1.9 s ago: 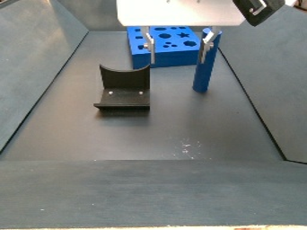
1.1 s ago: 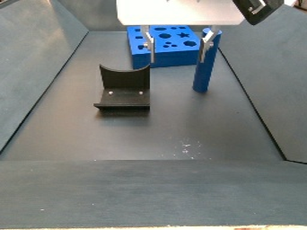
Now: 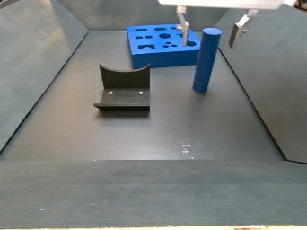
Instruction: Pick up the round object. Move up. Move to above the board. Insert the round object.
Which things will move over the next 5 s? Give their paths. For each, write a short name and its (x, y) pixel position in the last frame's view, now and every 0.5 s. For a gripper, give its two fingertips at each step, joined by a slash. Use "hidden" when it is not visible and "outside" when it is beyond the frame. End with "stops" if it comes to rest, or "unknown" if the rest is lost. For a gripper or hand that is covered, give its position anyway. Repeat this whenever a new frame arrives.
gripper: (189, 46)/(230, 47) (207, 44)/(244, 45) (200, 41)/(237, 43) (205, 43)/(221, 43) stops

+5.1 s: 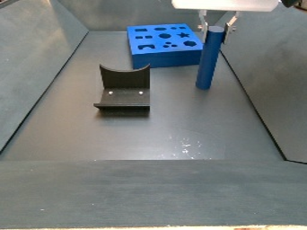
blue cylinder peg: (210, 58) (210, 58) (197, 40) hidden hidden hidden hidden hidden hidden (159, 7) (162, 10)
gripper: (205, 41)/(221, 42) (205, 41)/(221, 42) (191, 26)/(206, 26) (181, 3)/(195, 3) outside outside outside outside outside outside outside

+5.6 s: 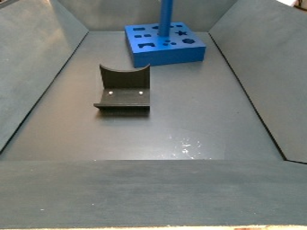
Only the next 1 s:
blue cylinder peg: (166, 14) (168, 18) (166, 22)
gripper: outside (164, 3)/(175, 4) (160, 10)/(172, 11)

